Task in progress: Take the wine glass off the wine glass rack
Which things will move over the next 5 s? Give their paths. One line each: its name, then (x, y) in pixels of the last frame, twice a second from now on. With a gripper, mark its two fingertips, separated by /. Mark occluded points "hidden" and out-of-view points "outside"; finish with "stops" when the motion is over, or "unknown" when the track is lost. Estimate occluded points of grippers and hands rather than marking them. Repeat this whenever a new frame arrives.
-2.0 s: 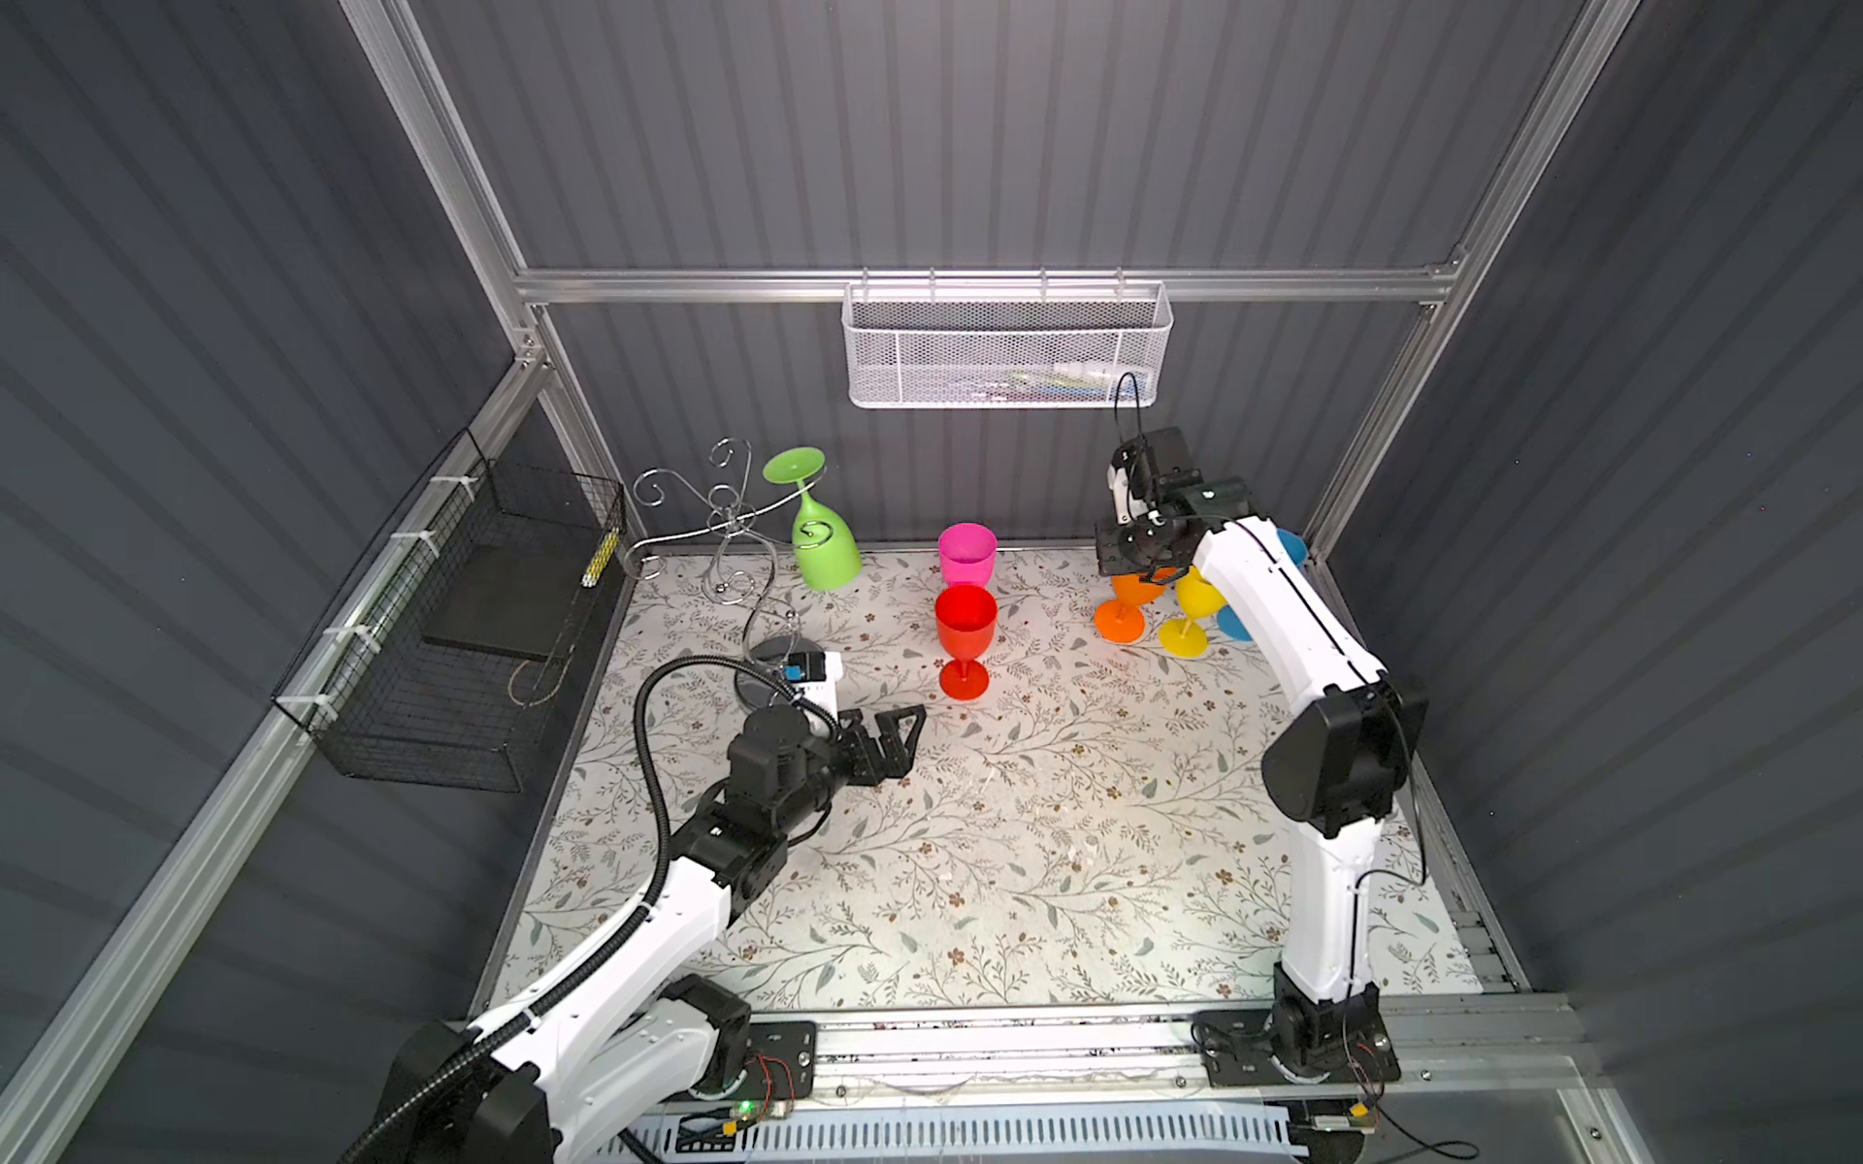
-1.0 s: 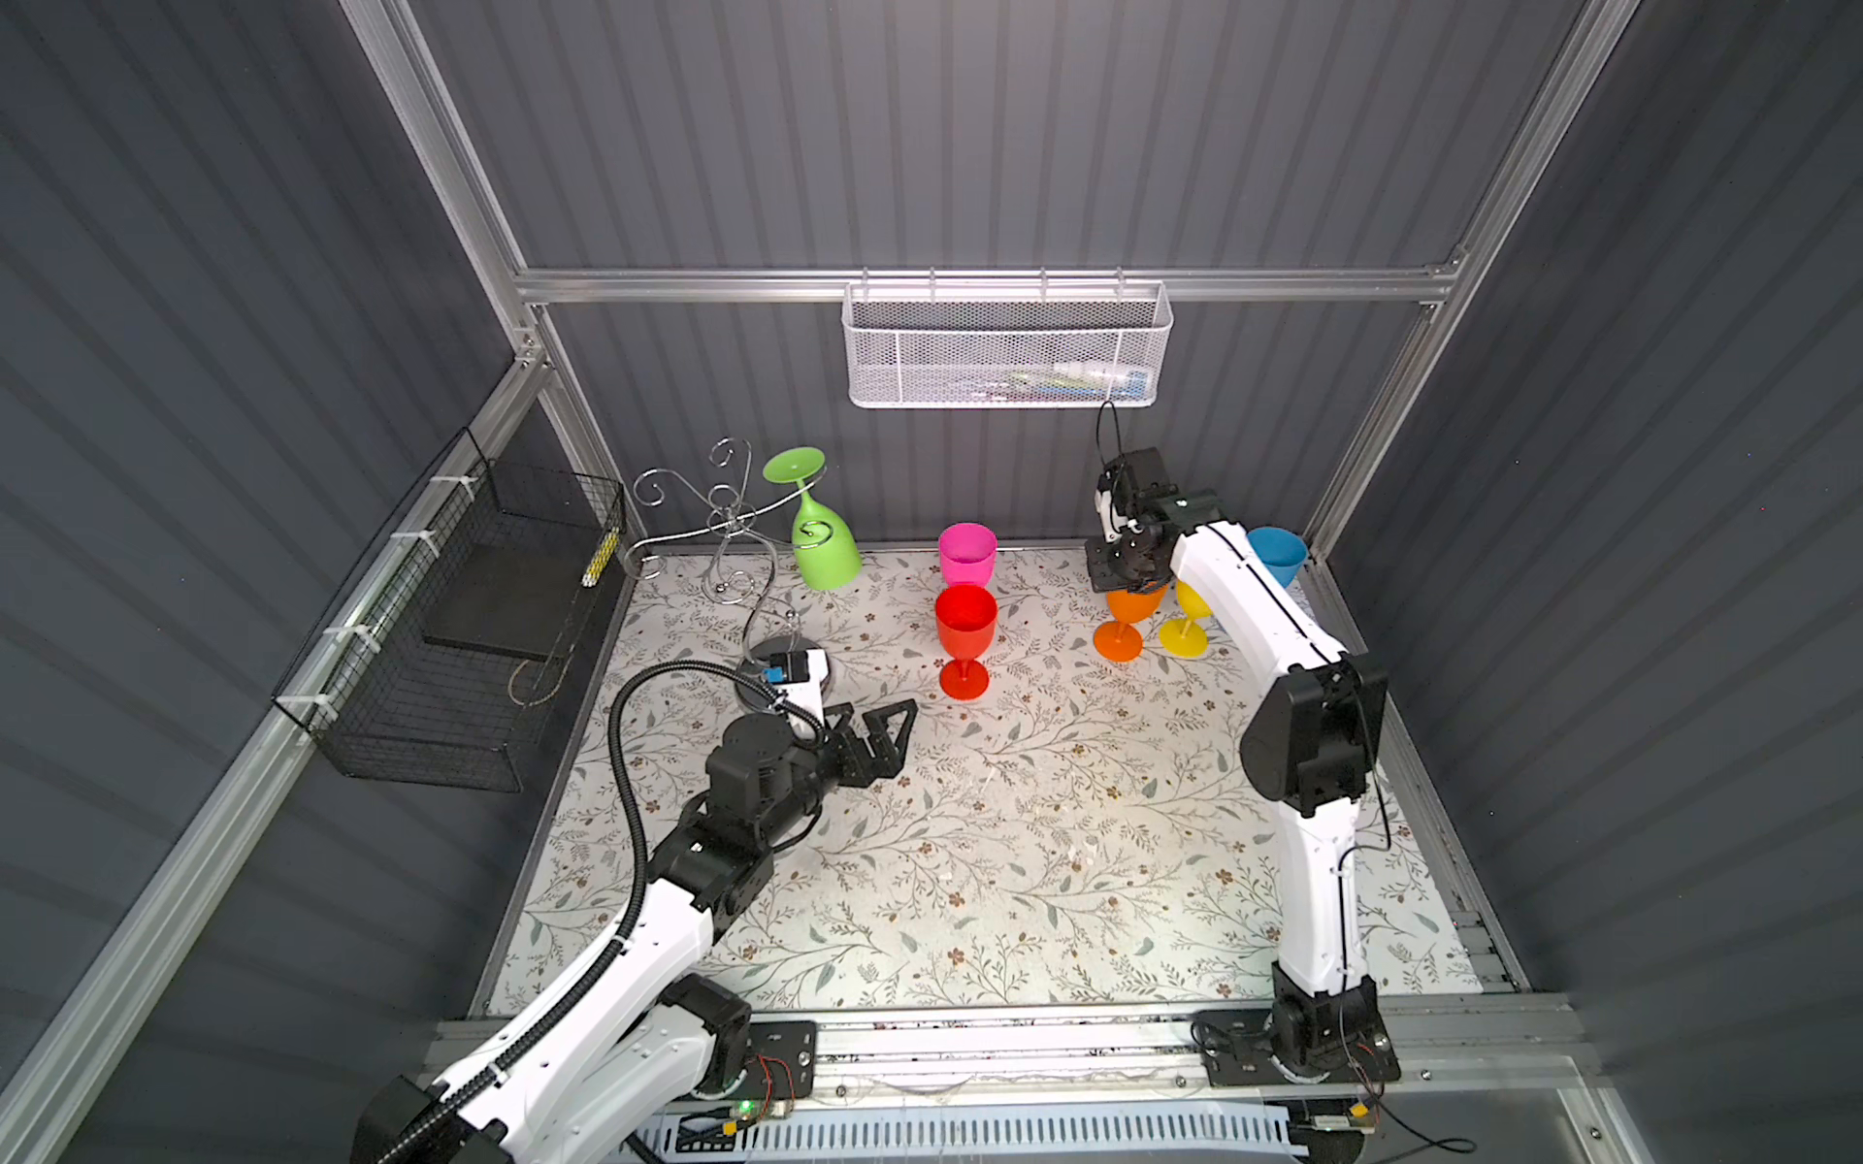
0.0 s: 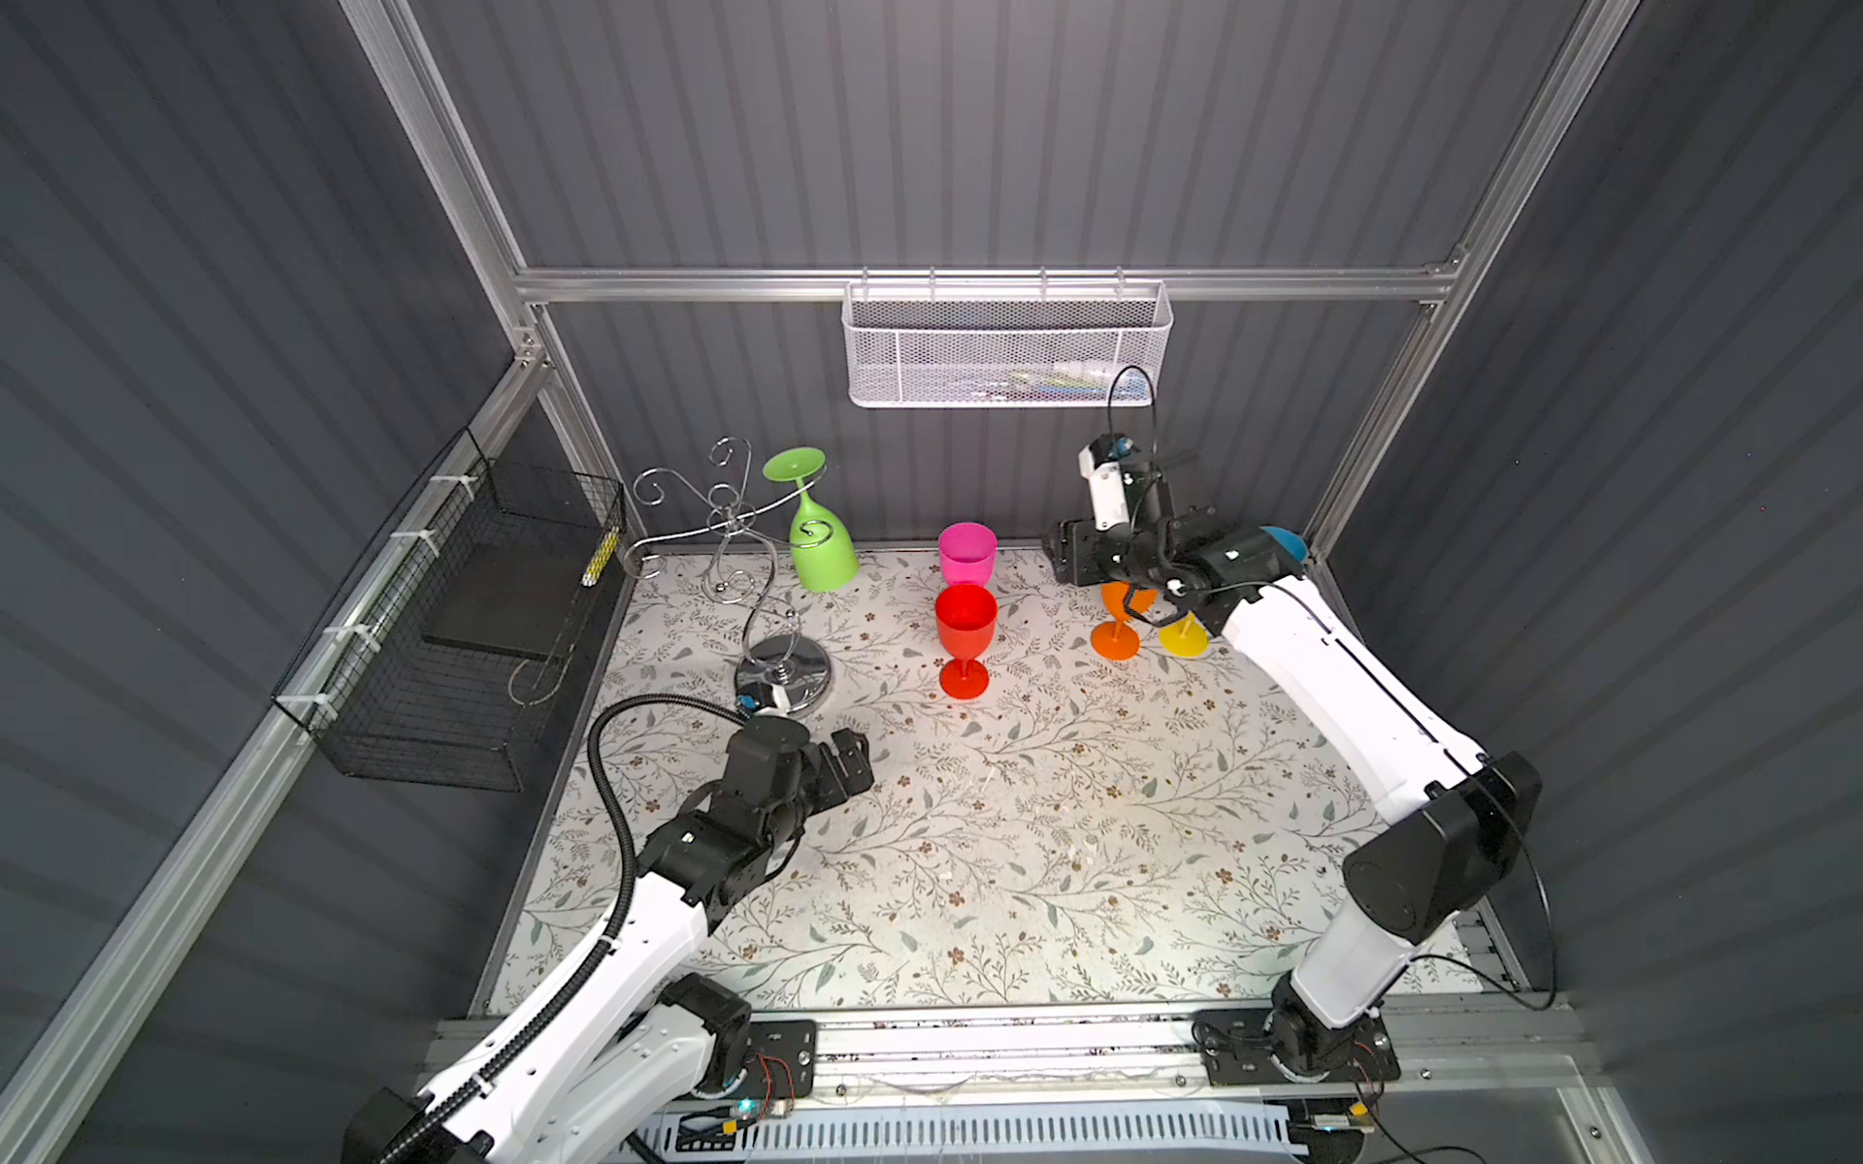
green wine glass: (815, 527) (815, 527) (815, 527) (815, 527) (815, 527) (815, 527) (814, 527) (809, 527) (850, 535) (870, 540) (882, 543)
silver wire wine glass rack: (748, 573) (748, 573) (748, 573) (748, 573) (748, 573) (748, 573) (748, 573) (747, 573) (768, 570) (787, 567) (802, 567)
robot's left gripper: (801, 762)/(865, 735) (766, 761)/(834, 724) (727, 741)/(796, 701) (707, 714)/(771, 669) (692, 685)/(750, 636) (691, 676)/(747, 626) (693, 675)/(748, 625) (691, 674)/(745, 623) (682, 668)/(735, 616) stops
robot's right gripper: (1044, 544)/(1093, 538) (900, 551)/(945, 542) (853, 503)/(890, 511) (849, 516)/(880, 528) (829, 525)/(855, 538) (815, 521)/(832, 538) (802, 523)/(812, 542) (797, 521)/(799, 528) (821, 536)/(822, 541) stops

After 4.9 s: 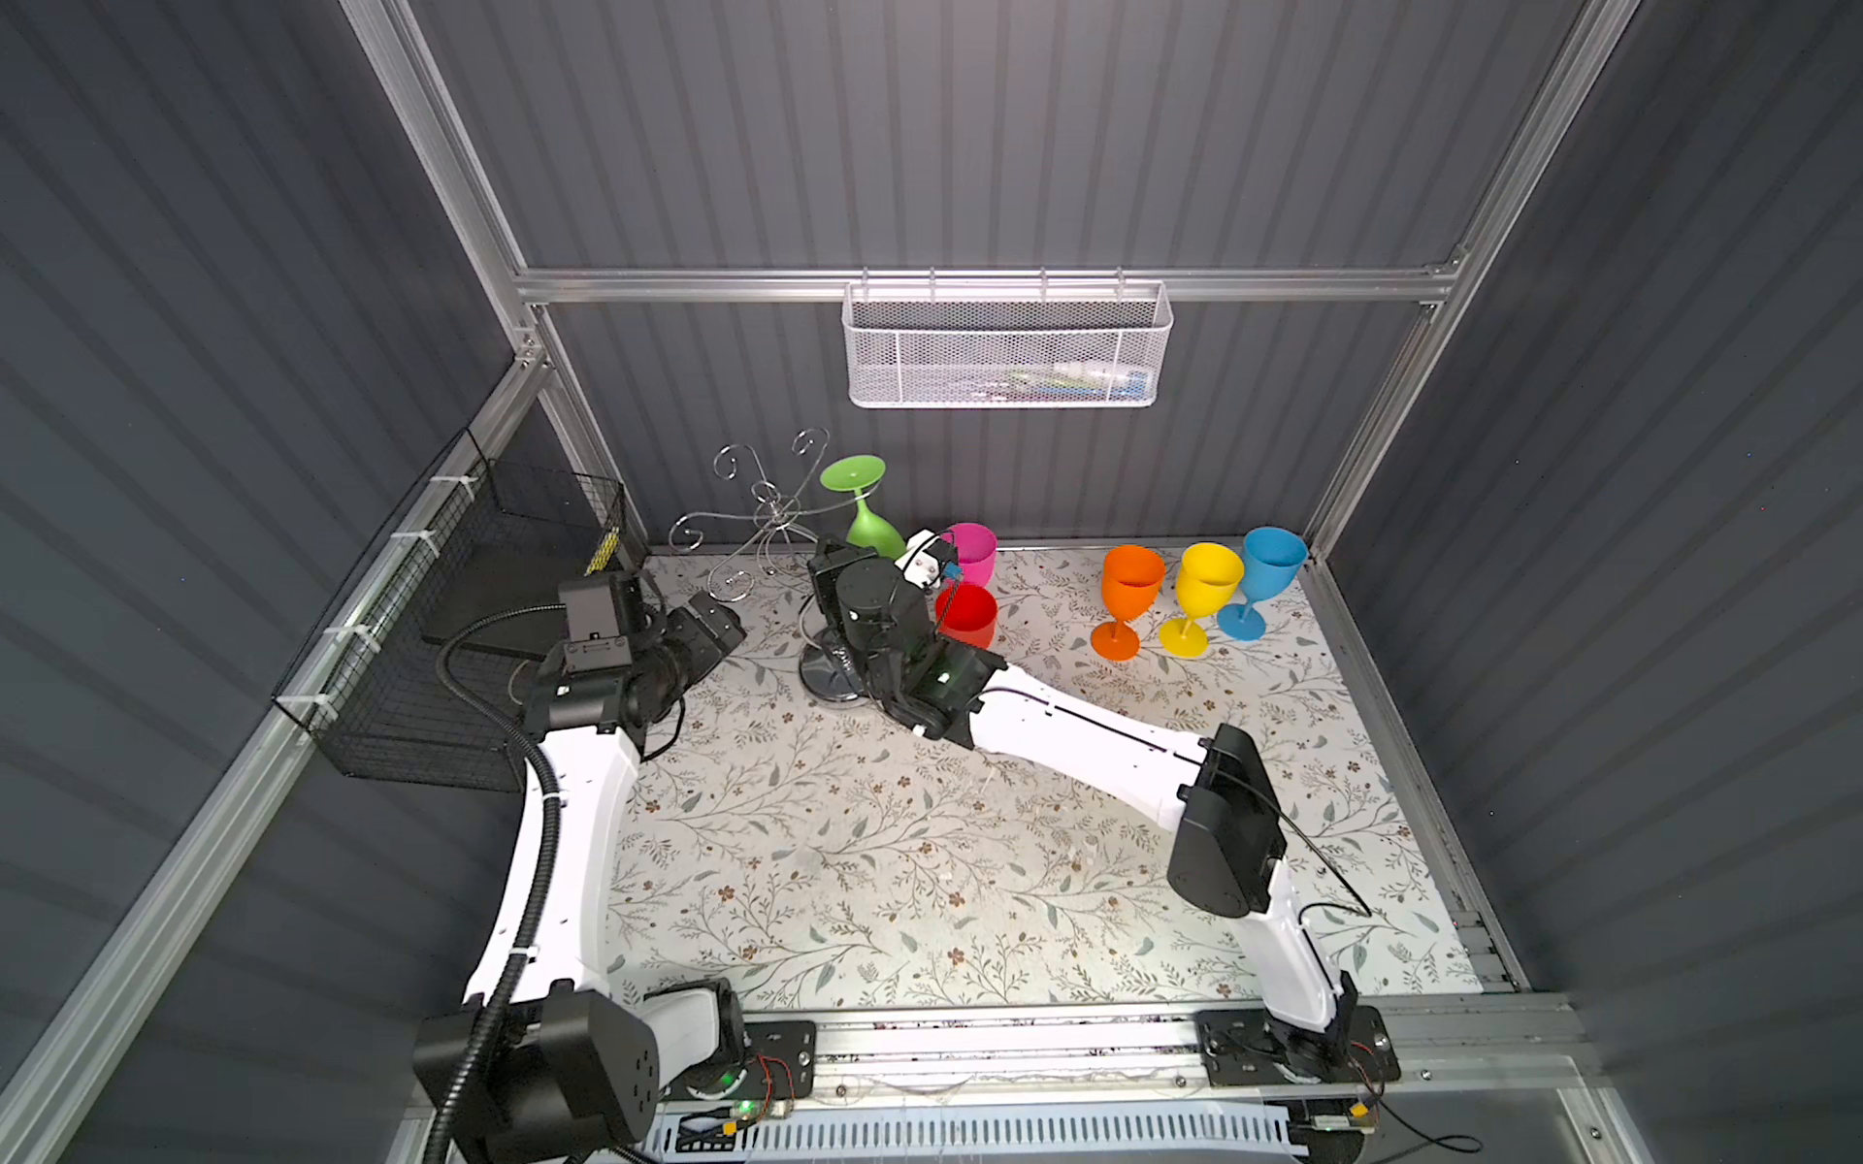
green wine glass: (876, 535) (905, 573) (899, 573) (888, 570) (888, 570) (880, 576) stops
robot's left gripper: (680, 663)/(734, 611) (683, 658)/(736, 606) (684, 658)/(736, 606) (683, 646)/(734, 592) (687, 627)/(737, 574) (680, 590)/(731, 538) (668, 575)/(721, 524) (669, 593)/(723, 543) (693, 599)/(756, 574) (733, 596)/(799, 608) (737, 599)/(802, 618)
robot's right gripper: (820, 536)/(821, 541) (813, 529)/(820, 557) (800, 520)/(812, 569) (785, 591)/(817, 637) (868, 649)/(918, 662) (980, 597)/(1014, 616) (959, 570)/(977, 596) (924, 537)/(935, 563) (914, 516)/(921, 539) (906, 518)/(913, 537) (902, 509)/(908, 524)

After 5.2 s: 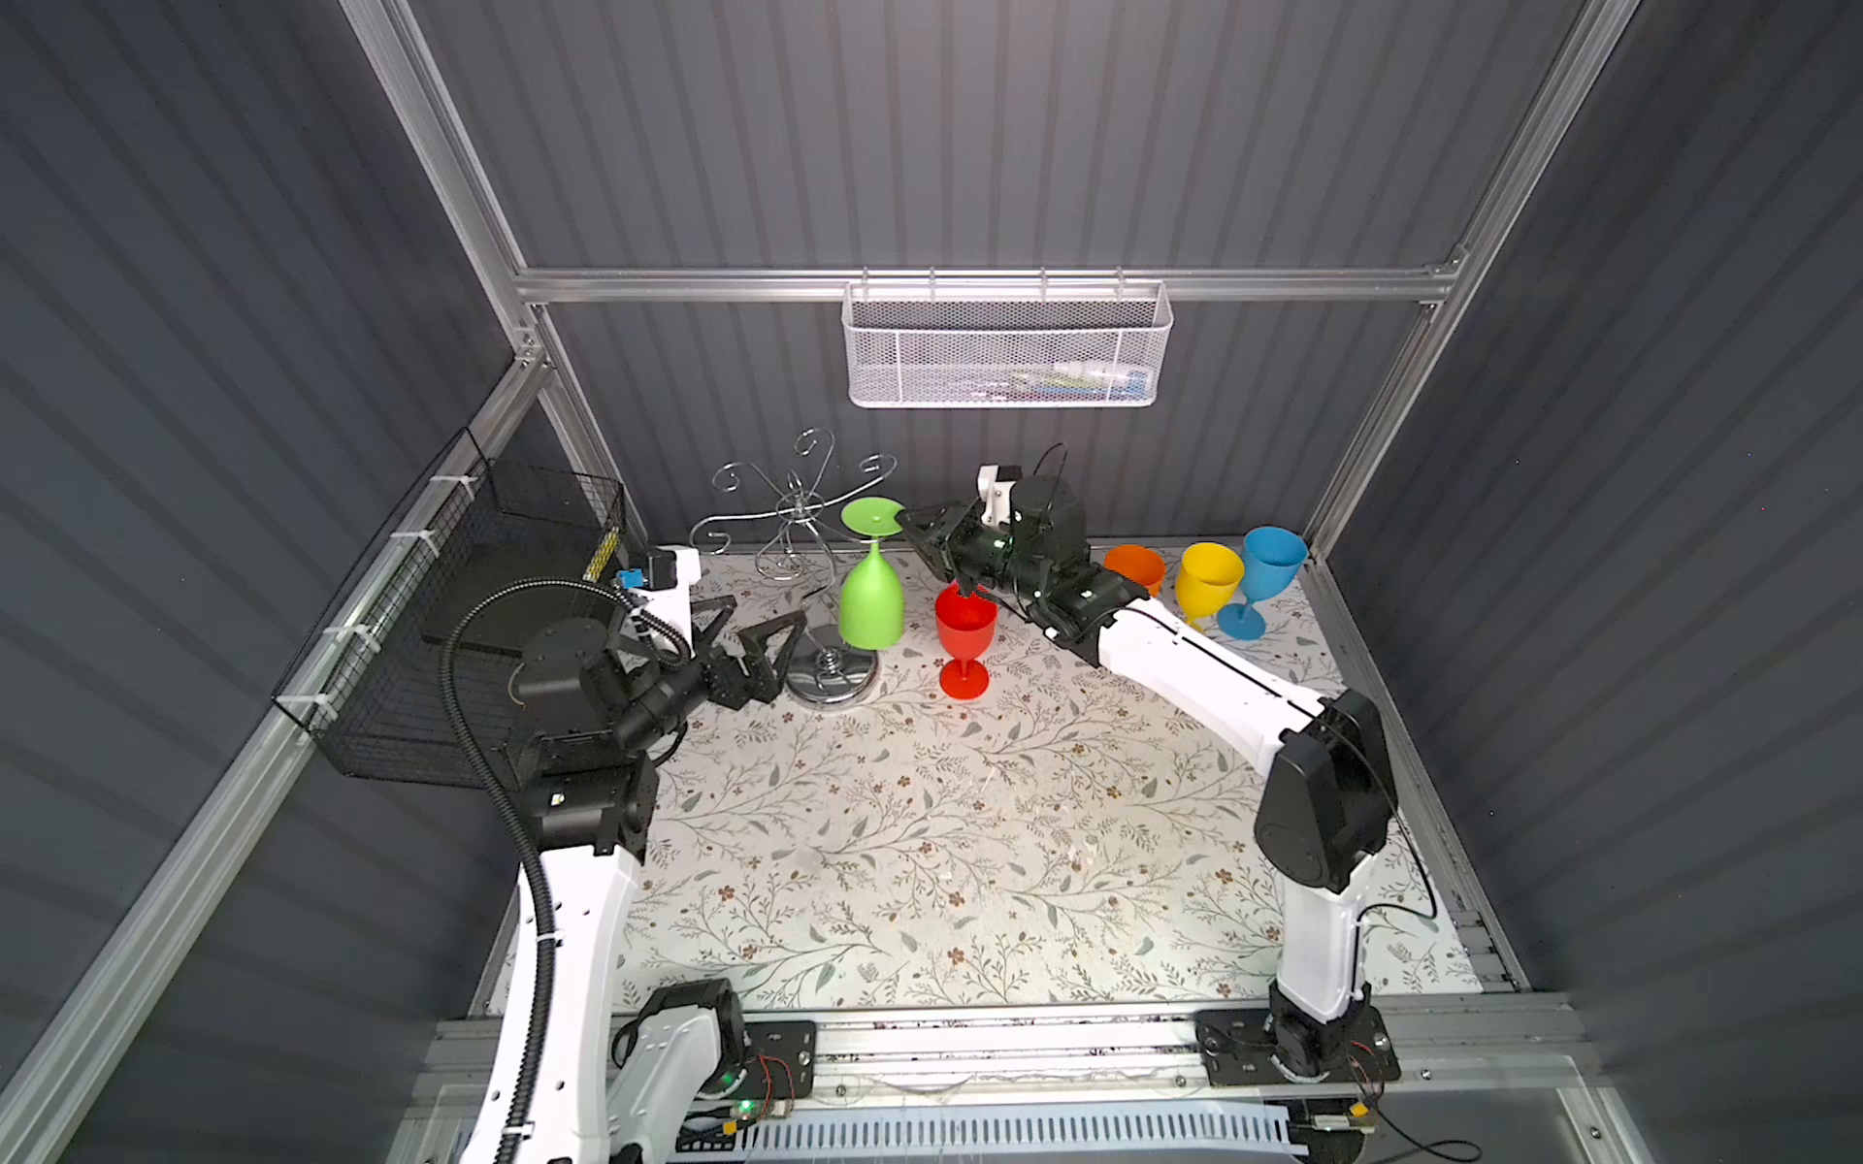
green wine glass: (870, 579) (872, 566) (875, 559) (883, 561) (879, 559) (858, 549) (868, 531) (889, 527) (931, 508) (997, 528) (964, 617)
robot's left gripper: (737, 599)/(802, 618) (738, 602)/(803, 620) (738, 605)/(803, 623) (735, 605)/(801, 622) (734, 606)/(800, 622) (732, 609)/(799, 624) (734, 613)/(802, 628) (740, 617)/(808, 633) (742, 620)/(811, 635) (738, 628)/(806, 630) (722, 699)/(772, 658)
robot's right gripper: (895, 516)/(900, 530) (894, 515)/(895, 517) (898, 514)/(899, 517) (912, 512)/(913, 513) (899, 527)/(900, 529) (866, 510)/(867, 512) (881, 493)/(882, 495) (906, 484)/(907, 486) (955, 470)/(956, 472) (1021, 493)/(1022, 494) (986, 619)/(987, 618)

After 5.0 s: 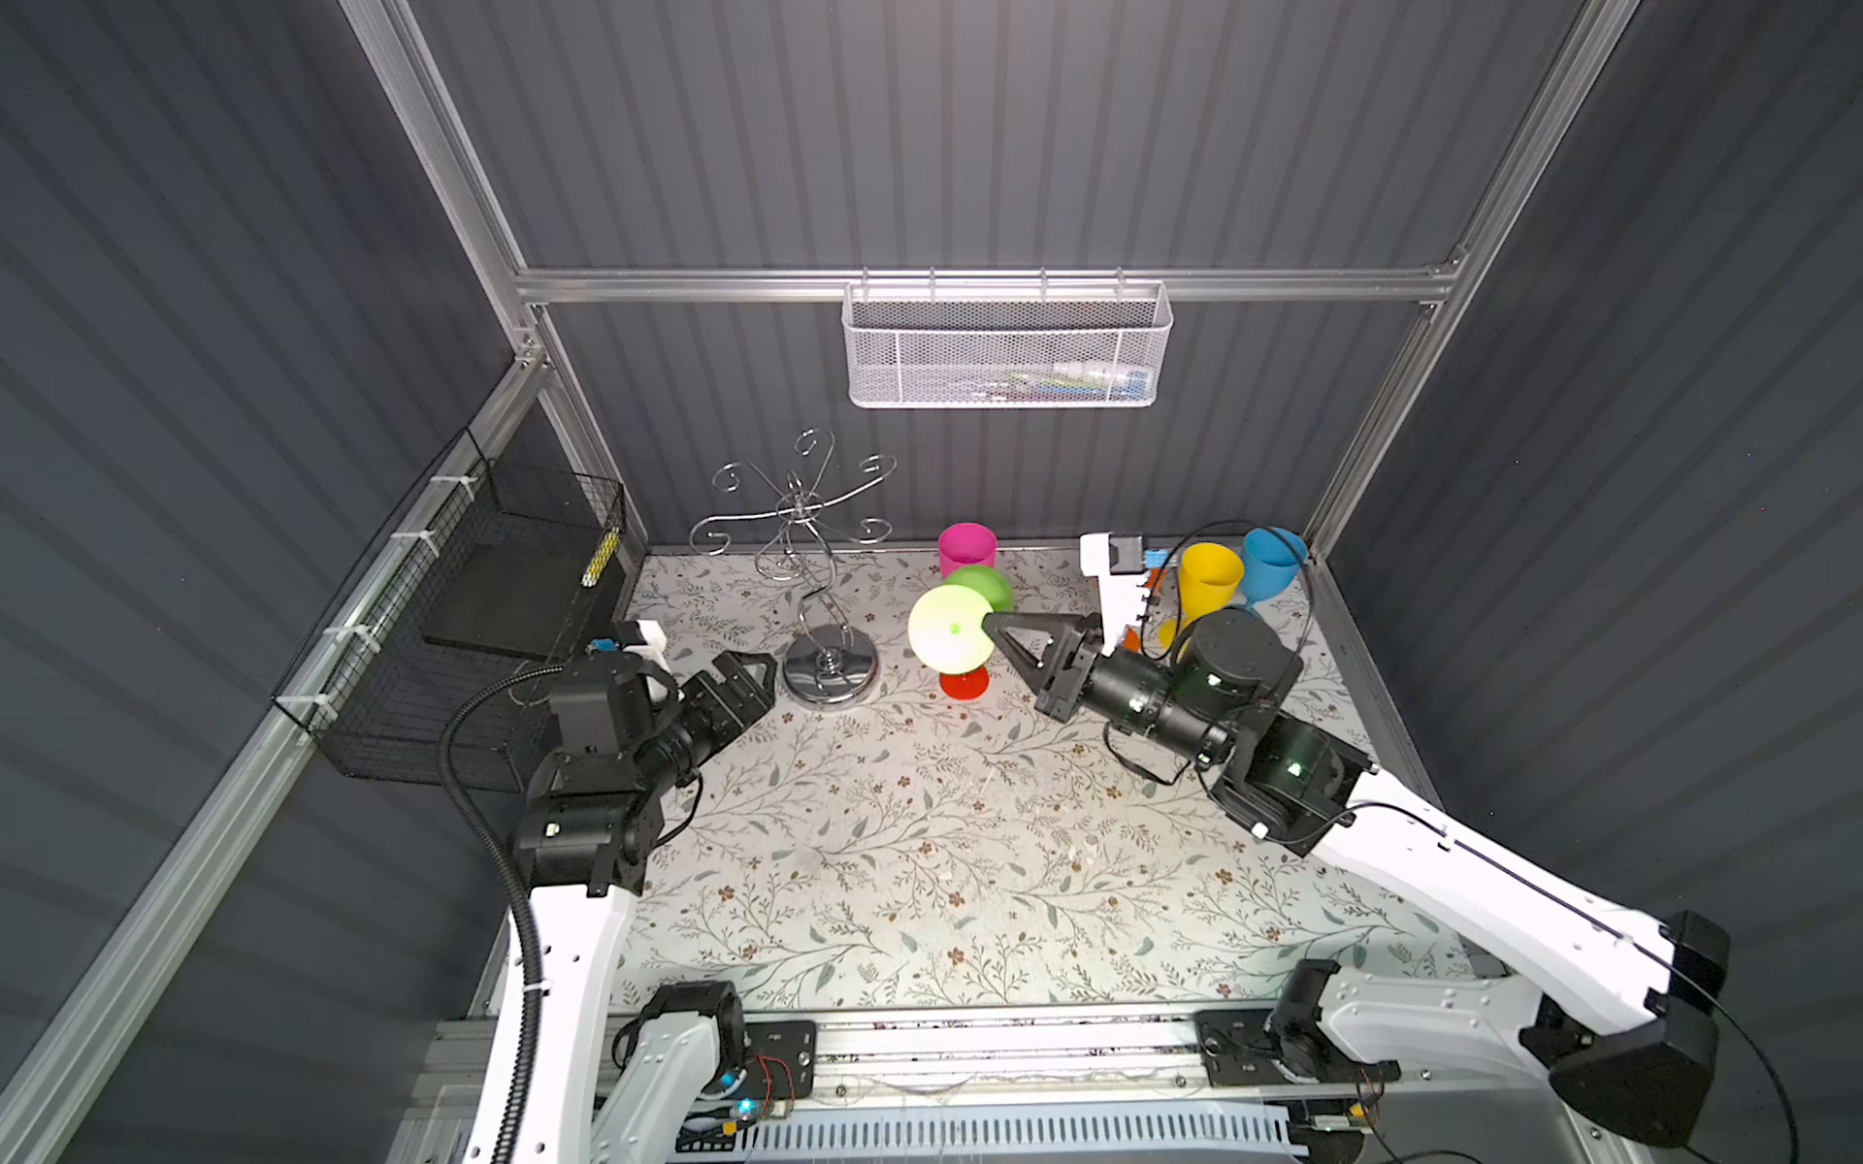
green wine glass: (964, 617) (911, 681) (879, 687) (861, 688) (851, 687) (839, 686) (826, 690) (824, 690) (828, 689) (841, 688) (859, 694)
robot's left gripper: (722, 699)/(772, 658) (724, 751)/(750, 688) (736, 768)/(754, 709) (753, 765)/(765, 713) (765, 763)/(773, 719) (776, 776)/(785, 734) (784, 769)/(788, 749) (785, 760)/(786, 758) (790, 748)/(791, 746) (800, 738)/(800, 737) (820, 724)/(821, 724)
robot's right gripper: (986, 619)/(987, 618) (914, 716)/(915, 714) (873, 749)/(875, 746) (842, 768)/(844, 765) (829, 775)/(831, 772) (806, 784)/(808, 781) (799, 783)/(801, 781) (794, 787)/(796, 783) (829, 811)/(859, 760) (902, 811)/(941, 750) (995, 682)/(1044, 652)

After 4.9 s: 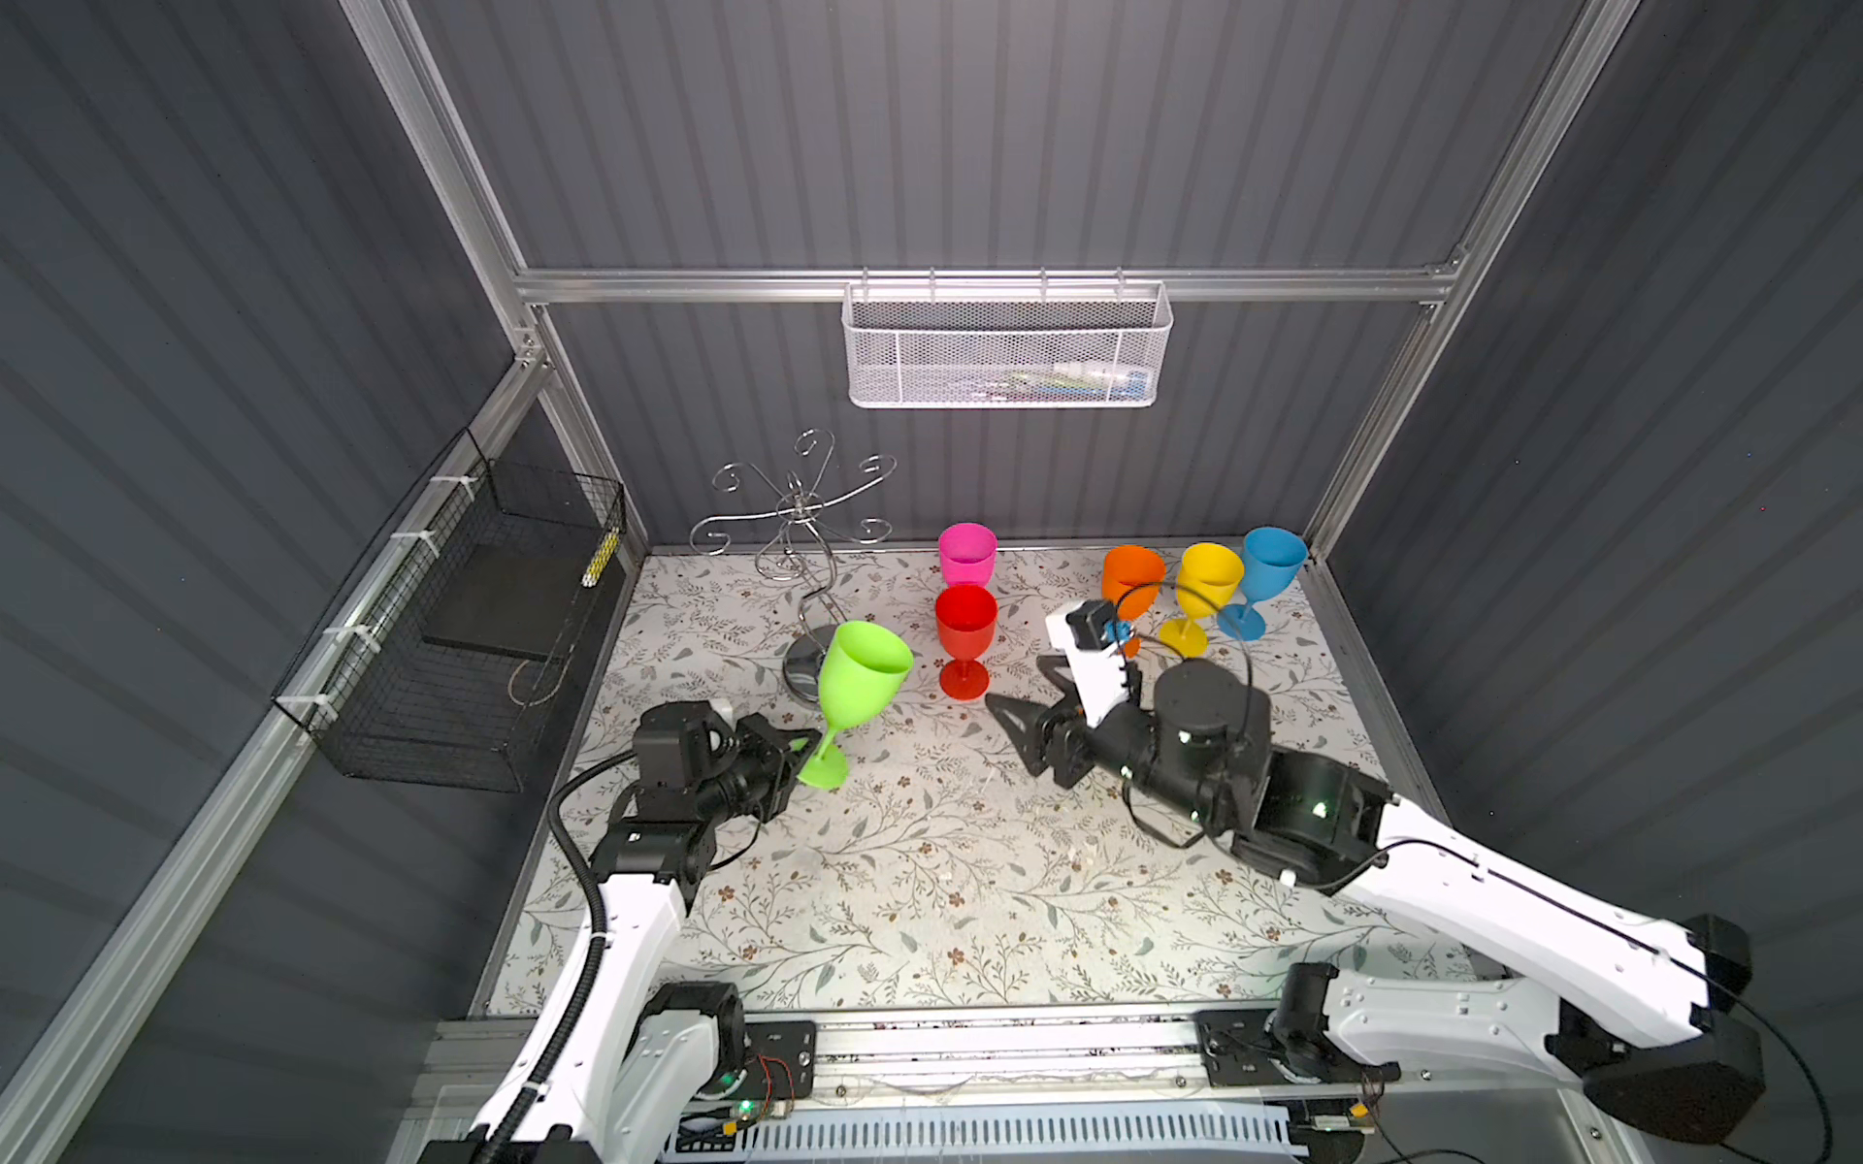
green wine glass: (856, 695) (876, 684) (881, 691) (884, 695) (887, 695) (933, 706) (989, 701) (1016, 664) (1043, 627) (1059, 605) (1062, 602)
robot's left gripper: (817, 730)/(817, 729) (839, 687)/(839, 686) (845, 684)/(846, 684) (847, 685)/(847, 685) (841, 690)/(845, 686) (824, 716)/(851, 692) (811, 730)/(845, 705) stops
robot's right gripper: (985, 701)/(1033, 665) (967, 665)/(1016, 647) (943, 661)/(984, 644) (909, 681)/(938, 666) (926, 673)/(929, 672) (953, 687)/(955, 685) (1053, 673)/(1055, 672) (1075, 624)/(1077, 623) (1088, 592)/(1090, 591) (1085, 586)/(1088, 585) (1080, 579)/(1088, 577)

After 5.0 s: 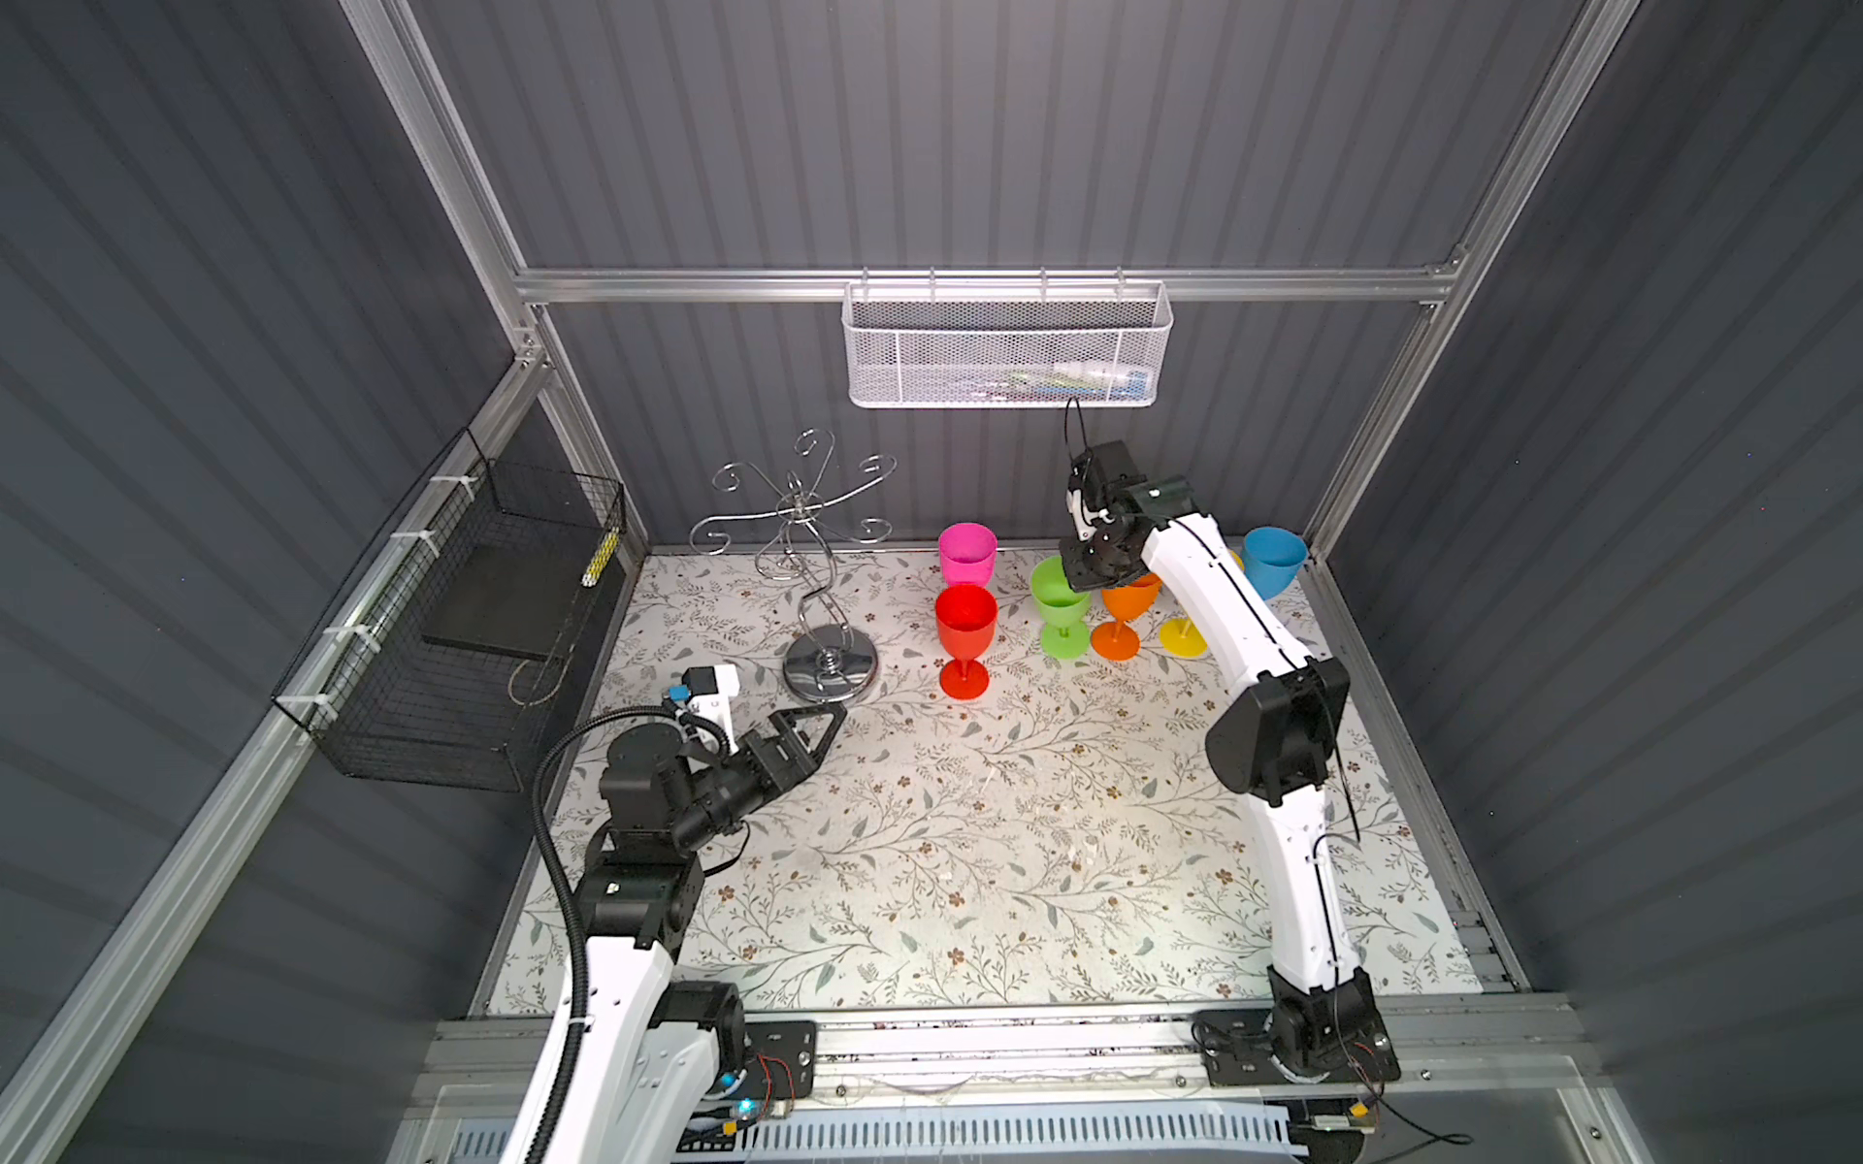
robot's left gripper: (809, 732)/(843, 710) (807, 732)/(842, 711) (807, 732)/(842, 712) (807, 733)/(841, 712) (807, 733)/(841, 712) (807, 733)/(841, 712) (804, 740)/(841, 719) (765, 721)/(820, 712) (704, 727)/(774, 707) (689, 754)/(759, 727) (708, 735)/(777, 724)
robot's right gripper: (1080, 579)/(1088, 577) (1077, 579)/(1085, 577) (1075, 575)/(1078, 575) (1075, 574)/(1081, 573) (1074, 576)/(1079, 575) (1068, 581)/(1079, 580) (1058, 556)/(1100, 554) (1118, 562)/(1194, 562) (1156, 672)/(1231, 676) (1193, 706)/(1273, 712) (1231, 697)/(1311, 713)

